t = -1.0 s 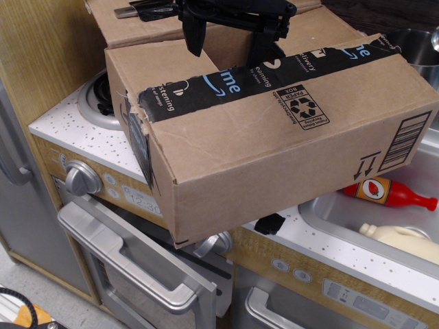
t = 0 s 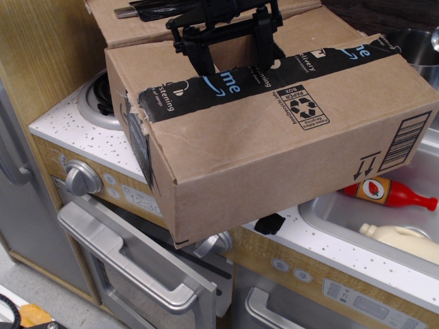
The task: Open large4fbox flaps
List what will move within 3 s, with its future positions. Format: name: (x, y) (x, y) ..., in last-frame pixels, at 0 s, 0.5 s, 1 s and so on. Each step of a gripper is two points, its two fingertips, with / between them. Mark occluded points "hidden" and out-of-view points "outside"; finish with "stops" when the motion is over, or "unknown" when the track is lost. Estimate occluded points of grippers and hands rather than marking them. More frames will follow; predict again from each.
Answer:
cardboard box: (257, 120) (259, 125) (257, 129) (254, 131) (239, 141) (237, 145) (237, 145)
black robot gripper: (212, 84)/(266, 71) (223, 86)/(279, 72) (252, 77)/(316, 70) (318, 79)/(385, 67) (367, 137)/(436, 106) (403, 146)/(438, 121) (438, 175)/(438, 151)

